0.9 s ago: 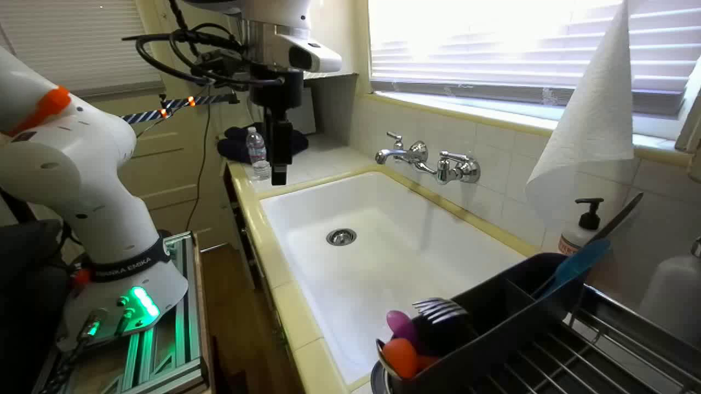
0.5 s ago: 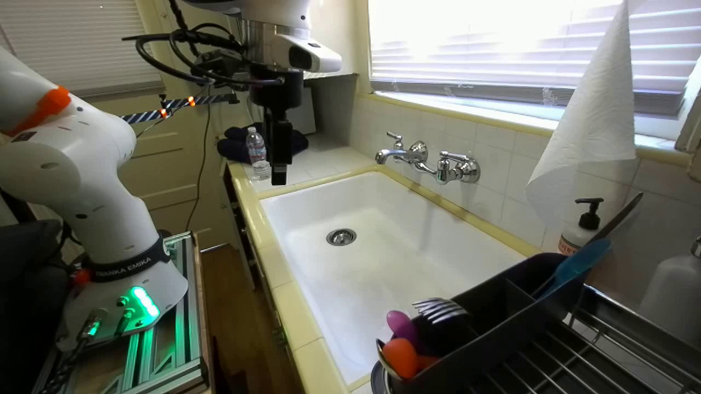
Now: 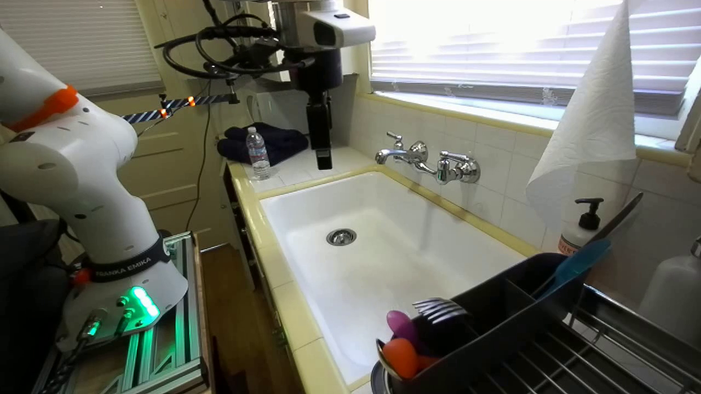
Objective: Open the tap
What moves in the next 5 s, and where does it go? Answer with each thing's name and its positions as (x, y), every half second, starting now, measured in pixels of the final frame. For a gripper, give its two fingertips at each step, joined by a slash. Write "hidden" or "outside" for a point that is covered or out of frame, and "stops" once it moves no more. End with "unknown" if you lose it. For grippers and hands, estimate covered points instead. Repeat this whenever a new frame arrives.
gripper: (325, 170)/(326, 147) (392, 164)/(400, 140) (395, 162)/(403, 139) (404, 160)/(424, 135) (426, 166)/(450, 142) (439, 169)/(461, 146) (446, 171)/(466, 150) (451, 176)/(469, 156) (458, 175)/(470, 160) (462, 174)/(465, 169) (462, 174)/(464, 172)

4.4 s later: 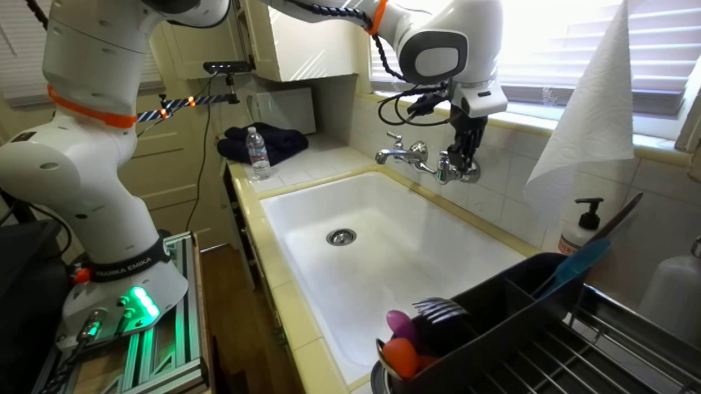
gripper: (462, 173)/(466, 168) (462, 174)/(463, 172) (461, 174)/(463, 172) (451, 176)/(453, 174) (440, 173)/(444, 169) (428, 165)/(448, 148) (393, 155)/(419, 136) (367, 152)/(384, 137) (373, 151)/(375, 138) (386, 144)/(375, 132) (388, 137)/(373, 123)

